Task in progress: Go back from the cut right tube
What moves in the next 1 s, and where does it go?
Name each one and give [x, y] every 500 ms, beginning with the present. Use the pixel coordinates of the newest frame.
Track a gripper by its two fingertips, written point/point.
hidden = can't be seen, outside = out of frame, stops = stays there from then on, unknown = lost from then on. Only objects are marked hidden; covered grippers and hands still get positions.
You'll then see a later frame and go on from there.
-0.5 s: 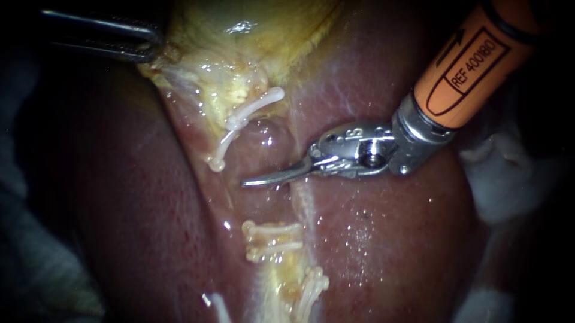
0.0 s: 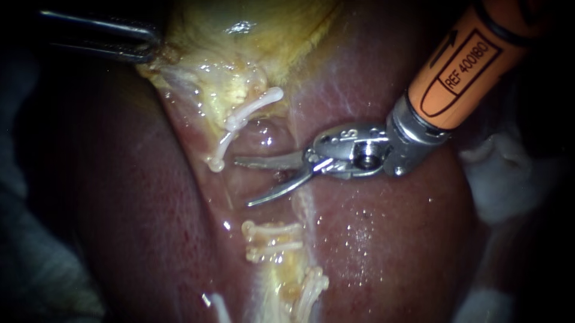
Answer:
right gripper (curved scissors): [234, 161]/[247, 205] [273, 152]/[282, 204] [325, 156]/[328, 212]

